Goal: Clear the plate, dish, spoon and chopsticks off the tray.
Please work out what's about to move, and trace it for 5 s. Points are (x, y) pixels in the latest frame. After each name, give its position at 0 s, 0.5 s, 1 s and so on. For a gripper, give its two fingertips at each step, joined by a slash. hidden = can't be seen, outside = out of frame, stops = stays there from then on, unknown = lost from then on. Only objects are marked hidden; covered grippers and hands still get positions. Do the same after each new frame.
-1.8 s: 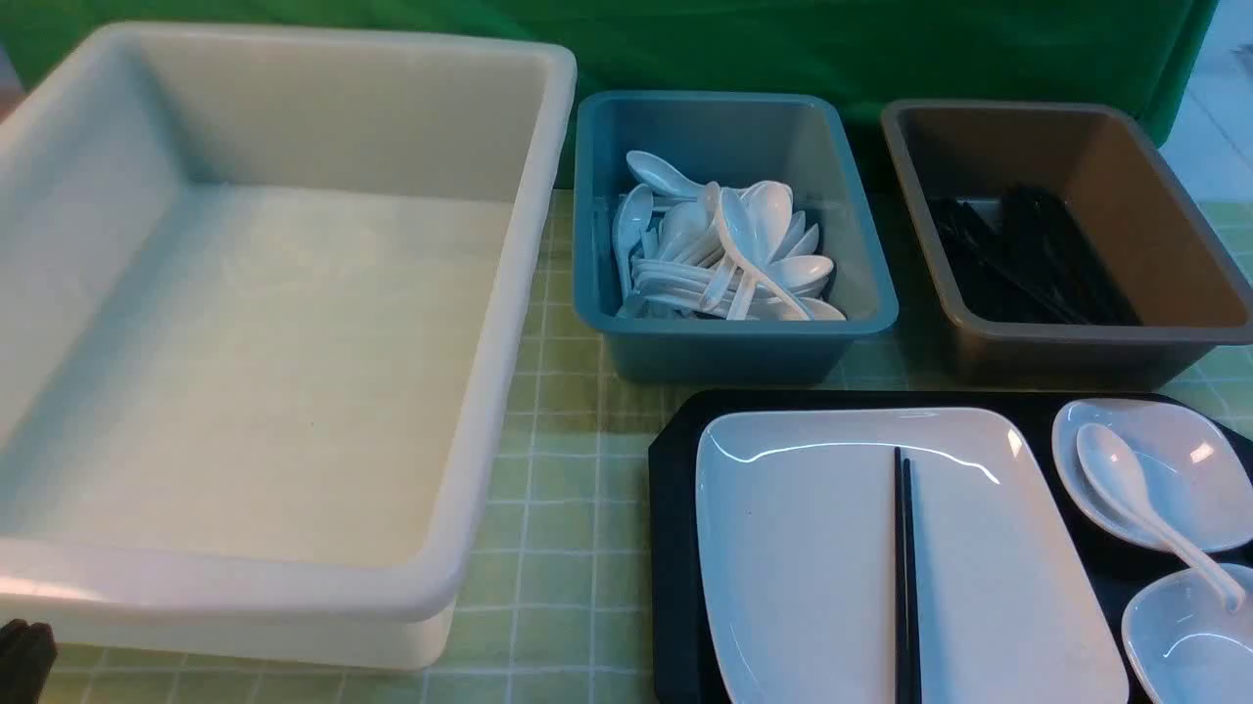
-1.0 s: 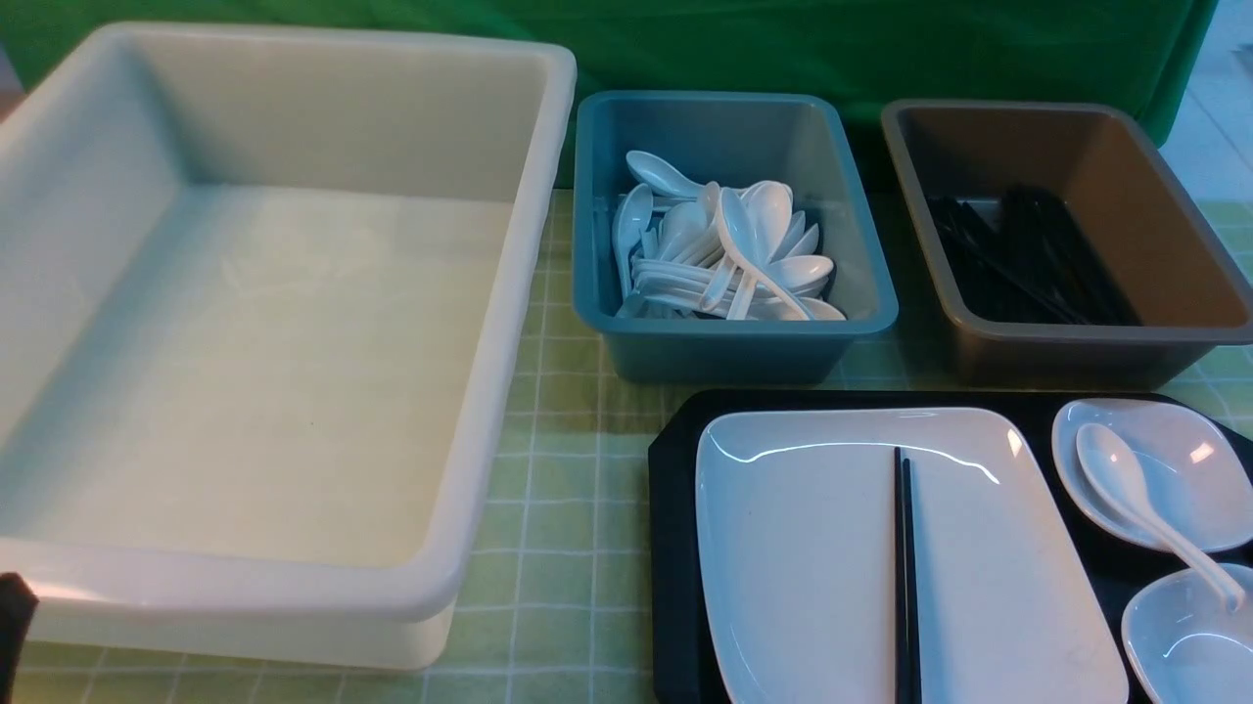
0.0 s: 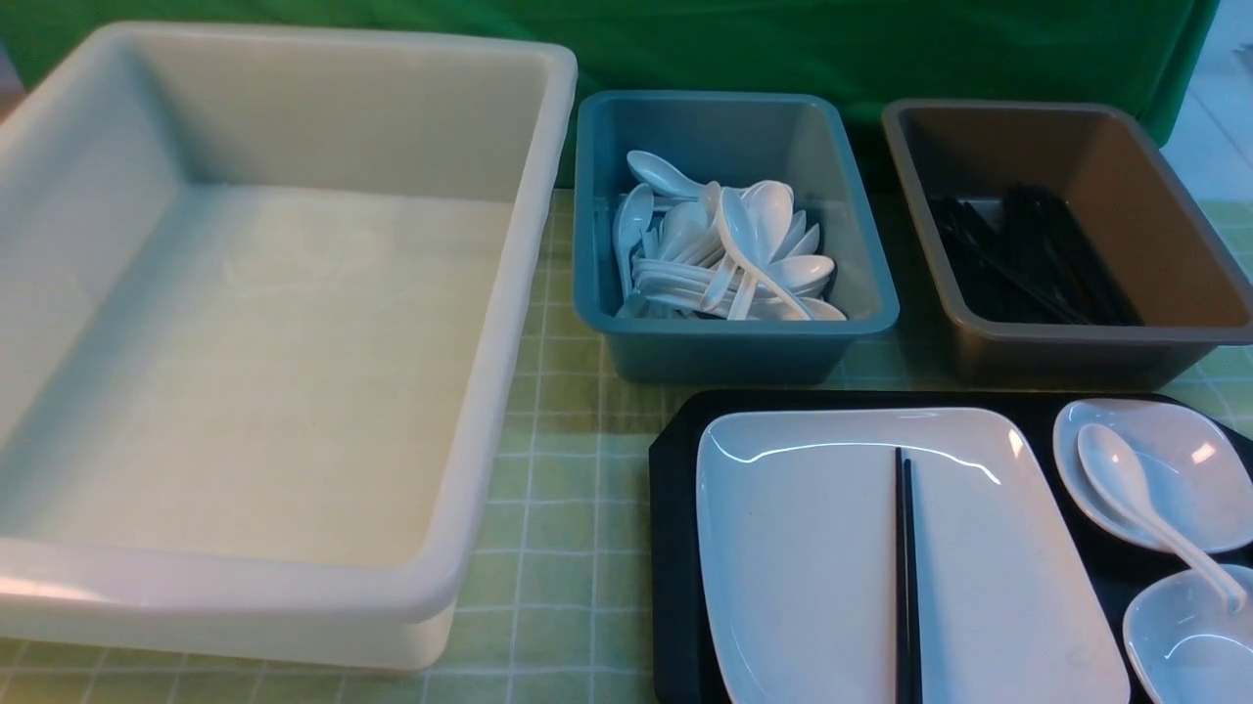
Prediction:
white soup spoon: (1149, 506) (1149, 506) (1149, 506) (1149, 506) (1145, 511) (1103, 349) (901, 159) (785, 221) (771, 242) stops
pair of black chopsticks: (906, 581) (906, 581) (906, 581) (906, 581) (906, 581) (906, 581) (906, 581) (906, 581) (906, 581) (953, 592) (1010, 606)
robot's left gripper: outside (312, 408)/(312, 408) (745, 469)/(745, 469) (926, 419)/(926, 419) (920, 435)/(920, 435) (847, 360)/(848, 360) (670, 265)/(671, 265) (694, 295)/(695, 295) (881, 577)/(896, 584) (888, 689)/outside outside
robot's right gripper: outside outside outside (1136, 489)/(1181, 489) (1133, 531)/(1156, 530) (1152, 396)/(1155, 396) (885, 155)/(887, 155) (821, 123)/(861, 123) outside outside outside

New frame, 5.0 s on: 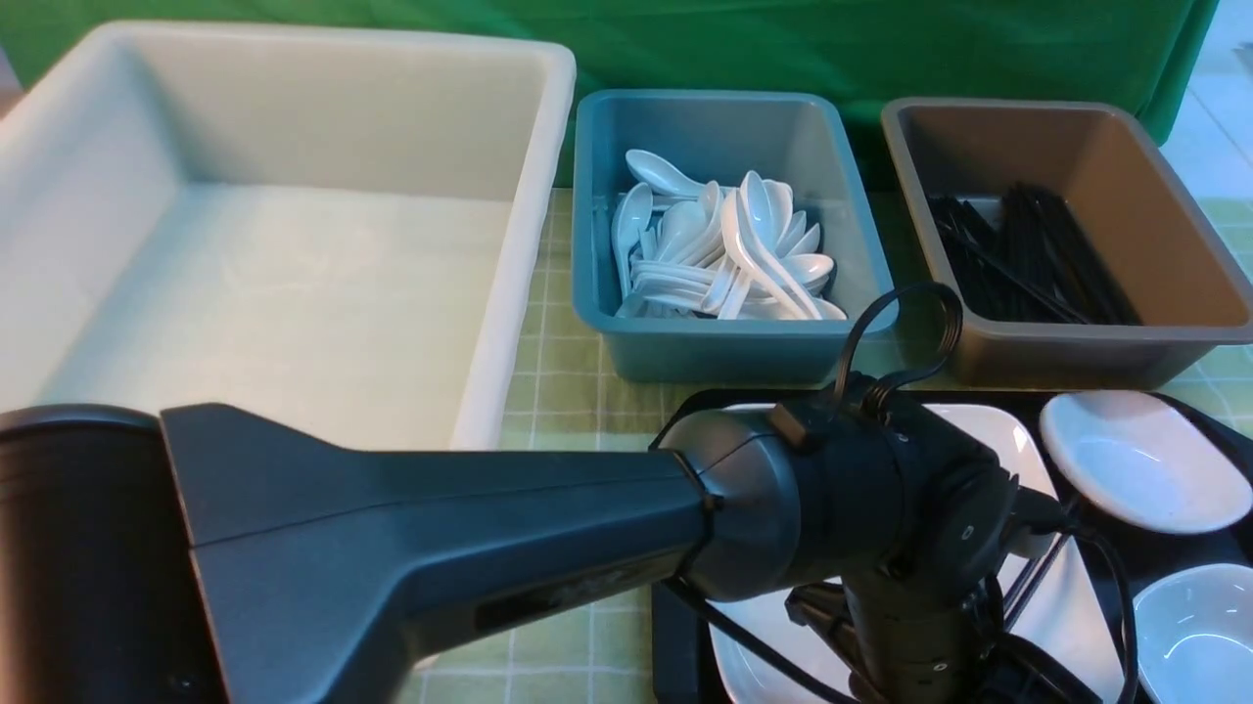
pair of black chopsticks: (1010, 606) (1040, 407) (1069, 208) (1077, 100) (1048, 186) (1030, 256) stops
small white dish: (1208, 643) (1208, 643) (1208, 643) (1208, 643) (1208, 643) (1208, 643) (1208, 643) (1208, 643) (1213, 641) (1229, 634) (848, 333)
robot's left gripper: outside (890, 629)/(906, 636) (1074, 254)/(1091, 257) (1056, 176)/(1069, 178) (1009, 228)/(1040, 235) (995, 306)/(1016, 313) (925, 398)/(925, 398) (891, 578)/(891, 579) (922, 607)/(923, 607) (906, 576)/(906, 576) (606, 155)/(606, 155)
robot's right gripper: outside outside outside outside outside outside outside outside outside outside (1094, 234)/(1098, 233)

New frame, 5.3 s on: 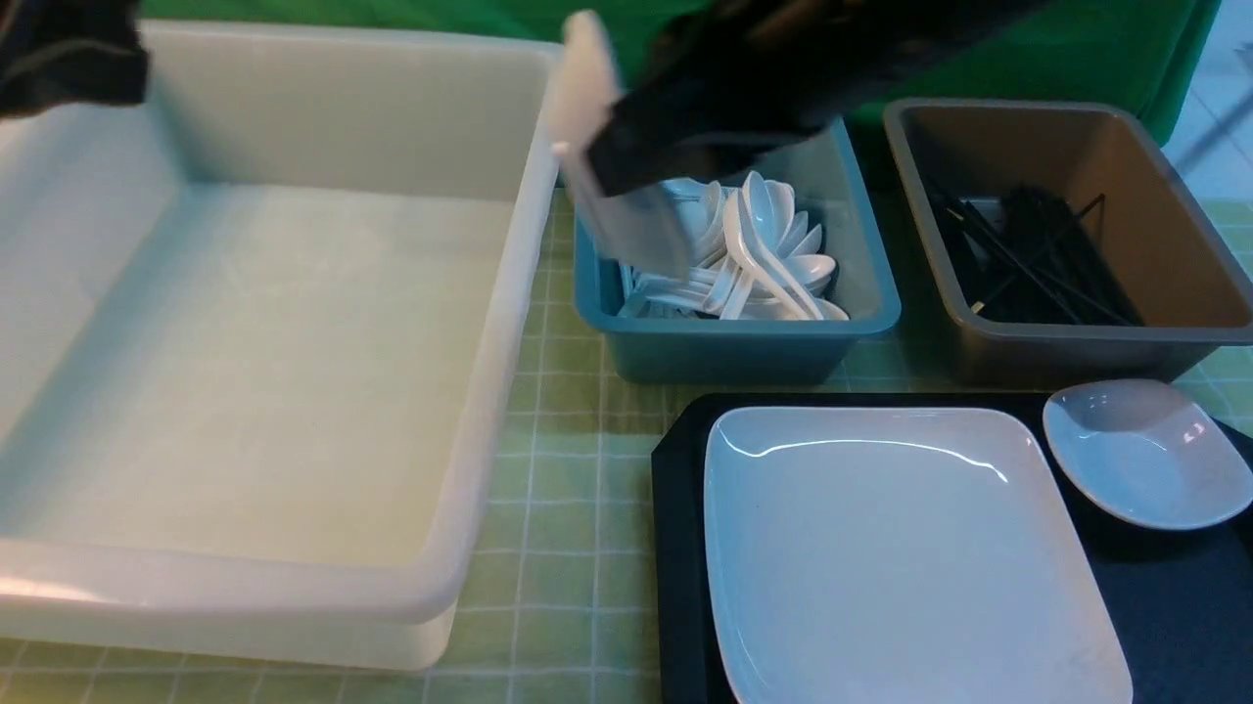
small white dish: (619, 153) (343, 362) (366, 456) (348, 460) stops
small white dish: (1147, 454) (1147, 454) (1147, 454) (1147, 454) (1147, 454) (1147, 454) (1110, 418) (926, 238) (664, 134) (334, 327) (354, 441)
robot's left gripper: (121, 69)/(121, 69) outside outside (270, 309)/(270, 309) (586, 394)/(587, 394) (848, 426)/(848, 426) (849, 429)/(849, 429) (814, 378)/(814, 378) (226, 118)/(226, 118) (20, 254)/(20, 254) (38, 243)/(39, 243)
robot's right gripper: (595, 172)/(600, 170) (311, 385)/(315, 381) (332, 462)/(380, 417) (772, 138)/(777, 134) (1151, 529)/(1213, 486) (1110, 518)/(1165, 473) (1105, 536)/(1143, 504) (1159, 403)/(1163, 400) (552, 118)/(557, 114) (281, 362)/(285, 358) (265, 429)/(333, 366)

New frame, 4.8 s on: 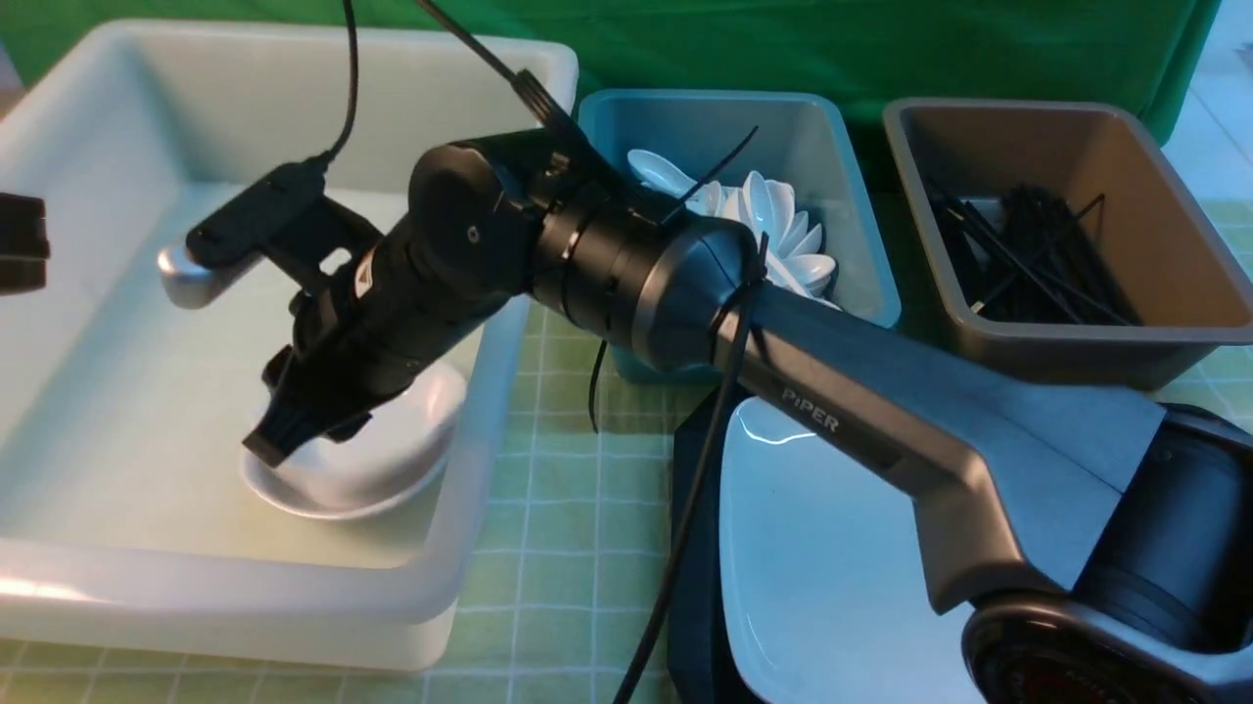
small white dish: (358, 432) (347, 454) stops
white square plate: (920, 555) (920, 555) (920, 555) (920, 555) (904, 560) (919, 531) (979, 374) (786, 276) (528, 201) (320, 153) (325, 211)
black serving tray: (987, 559) (987, 559) (987, 559) (987, 559) (975, 559) (957, 559) stops
robot's left gripper: (29, 254)/(29, 254) (146, 247)/(146, 247) (288, 309)/(288, 309) (284, 309)/(284, 309) (281, 309)/(282, 310) (479, 393)/(479, 394) (420, 319)/(421, 319) (122, 230)/(123, 230) (87, 255)/(87, 254) outside outside
robot's right gripper: (284, 423)/(313, 395) (520, 117)/(530, 111) (1117, 462)/(1137, 460) (1036, 469)/(1104, 480) (985, 463)/(1024, 464) (1016, 416)/(1025, 415) (1126, 205)/(1129, 204) outside outside outside (417, 58)/(421, 57)

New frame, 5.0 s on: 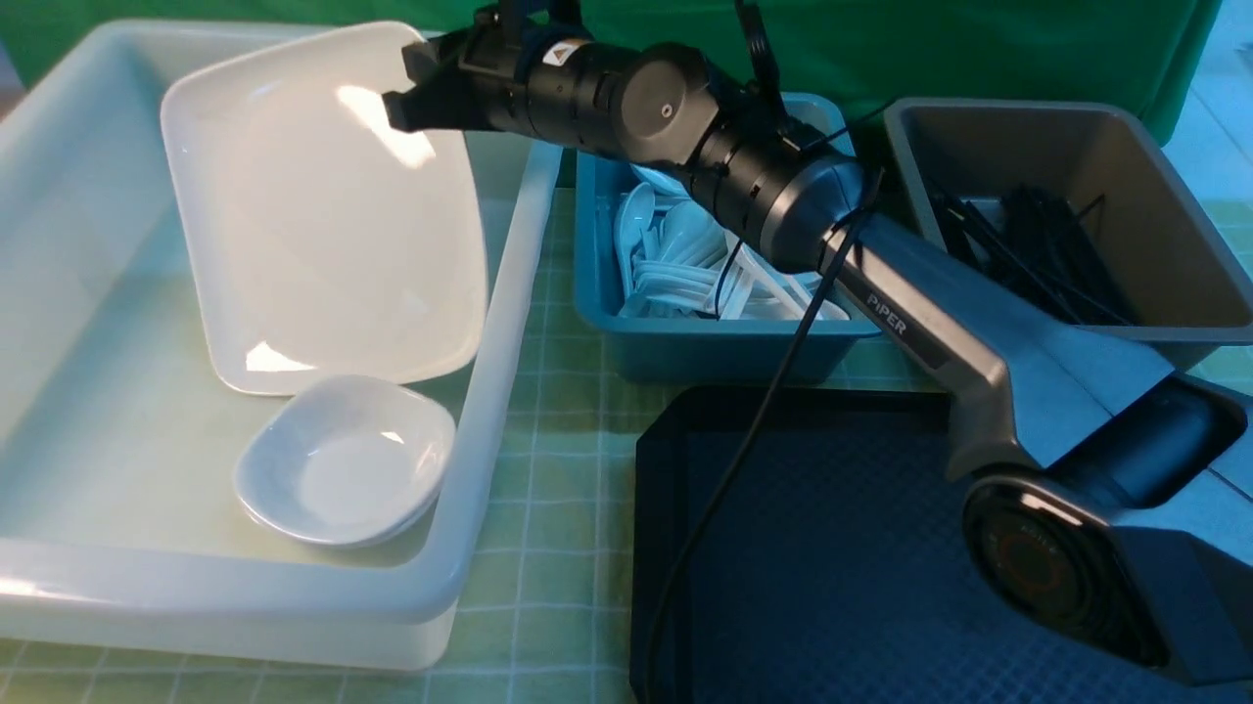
white square plate: (325, 211) (337, 270) (325, 289) stops
robot's left gripper: outside outside outside (275, 278)/(276, 278) (383, 339)/(384, 339) (112, 419)/(113, 419) (13, 453)/(13, 453) outside (26, 631)/(26, 631) stops
robot's right gripper: (417, 58)/(421, 57) (395, 53)/(448, 38) (545, 51)/(555, 47) outside outside outside outside outside outside outside outside

